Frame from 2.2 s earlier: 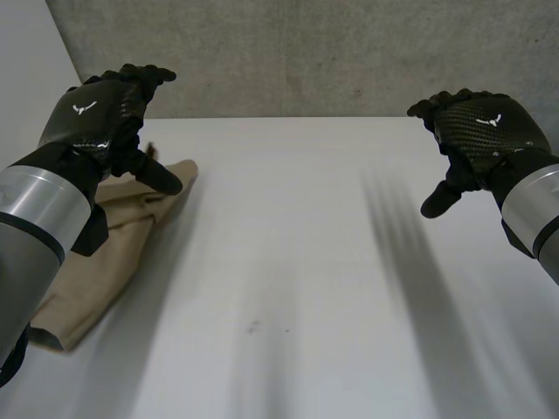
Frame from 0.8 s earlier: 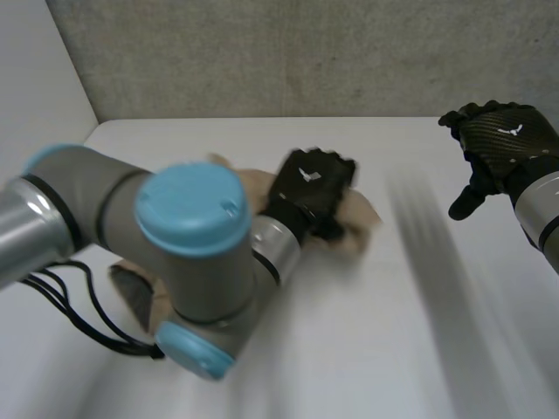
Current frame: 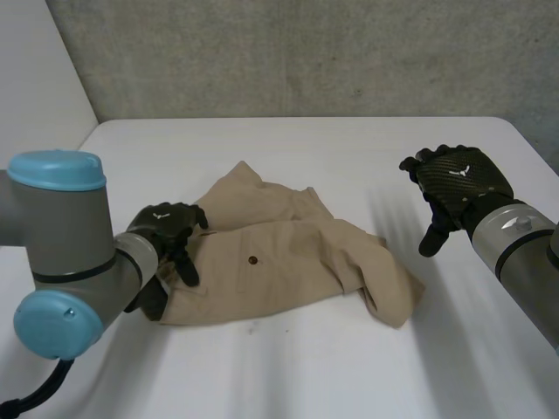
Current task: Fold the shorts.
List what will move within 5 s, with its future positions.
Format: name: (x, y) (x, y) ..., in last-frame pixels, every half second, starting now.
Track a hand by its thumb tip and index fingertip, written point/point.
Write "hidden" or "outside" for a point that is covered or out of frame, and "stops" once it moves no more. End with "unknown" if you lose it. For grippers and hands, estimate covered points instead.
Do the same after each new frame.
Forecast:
khaki shorts: (275, 253) (224, 211) (325, 203) (351, 256) (351, 256) (347, 253) (342, 251) (337, 238) (334, 228) (334, 228) (317, 209)
left robot hand: (193, 282)/(205, 226) (140, 162)/(140, 140) (400, 266)/(454, 209) (278, 194)/(310, 110) (265, 314)/(285, 262) (236, 243)/(249, 202) (207, 172)/(213, 142) (208, 146)/(207, 97) (233, 176)/(234, 104) (255, 245)/(264, 191) (225, 226)/(232, 200)
right robot hand: (425, 252)/(402, 167) (425, 252)/(403, 167) (464, 219)/(452, 130) (466, 228)/(445, 141) (485, 363)/(420, 280) (482, 280)/(437, 219) (480, 197)/(454, 157) (451, 171)/(439, 121) (427, 207)/(412, 139) (438, 253)/(416, 201) (465, 225)/(449, 194)

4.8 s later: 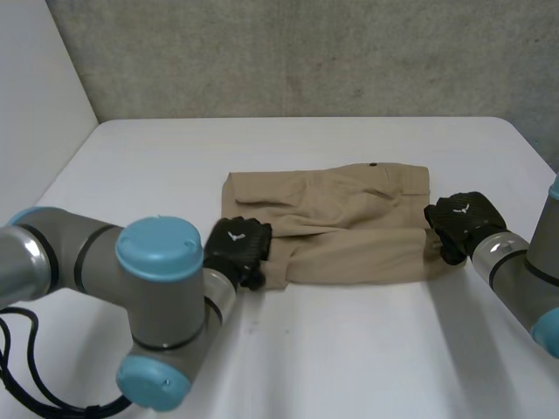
khaki shorts: (334, 227) (292, 182) (219, 273) (208, 300) (211, 303) (210, 307) (208, 303) (227, 158) (238, 124) (274, 211) (274, 213)
left robot hand: (259, 283)/(266, 258) (176, 142)/(181, 112) (167, 168)/(175, 144) (168, 185)/(176, 162) (161, 194)/(168, 174) (153, 203)/(158, 183) (148, 208)/(153, 191) (99, 42)/(111, 38) (143, 127)/(149, 105) (189, 231)/(197, 167) (182, 286)/(201, 232)
right robot hand: (448, 258)/(431, 227) (490, 174)/(476, 145) (462, 220)/(439, 167) (390, 312)/(359, 247) (353, 312)/(330, 273) (348, 342)/(316, 290) (341, 333)/(320, 300) (365, 112)/(351, 85) (362, 162)/(341, 125) (373, 269)/(348, 230) (374, 278)/(355, 244)

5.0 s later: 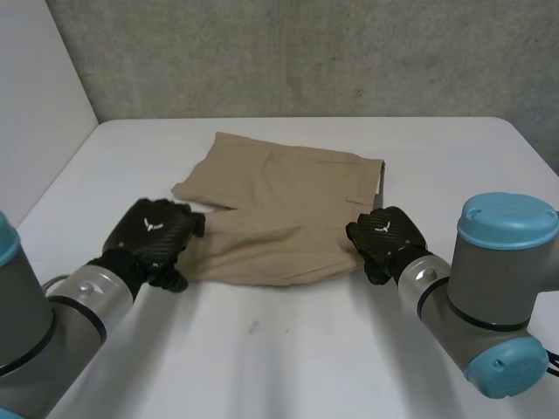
khaki shorts: (274, 213) (274, 214) (274, 214) (278, 208) (309, 266) (319, 258) (328, 232) (328, 236) (328, 237) (339, 233) (373, 239)
left robot hand: (182, 286)/(201, 232) (173, 291)/(188, 250) (178, 270)/(188, 251) (159, 244)/(166, 224) (171, 298)/(182, 277) (198, 229)/(210, 209) (226, 189)/(245, 149) (231, 203)/(254, 132) (229, 243)/(252, 166) (222, 264)/(245, 186) (203, 261)/(224, 181)
right robot hand: (374, 278)/(355, 244) (374, 279)/(355, 244) (374, 279)/(355, 244) (395, 261)/(378, 237) (466, 299)/(436, 273) (436, 259)/(412, 232) (417, 215)/(400, 176) (432, 237)/(415, 176) (433, 269)/(420, 220) (453, 251)/(445, 228) (479, 227)/(456, 201)

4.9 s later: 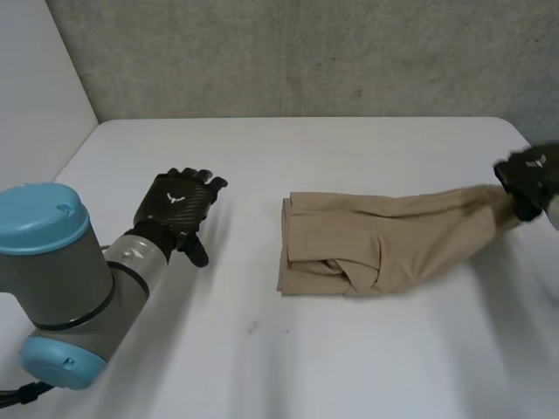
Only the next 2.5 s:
khaki shorts: (383, 237) (334, 244) (332, 250) (326, 261) stops
left robot hand: (204, 263)/(224, 183) (201, 254)/(221, 173) (296, 207)/(315, 126) (279, 301)/(288, 232) (251, 219)/(265, 134) (162, 149)/(166, 44)
right robot hand: (521, 214)/(505, 187) (311, 278)/(263, 260) (379, 210)/(364, 138) (362, 282)/(347, 223) (399, 204)/(386, 128) (479, 150)/(480, 53)

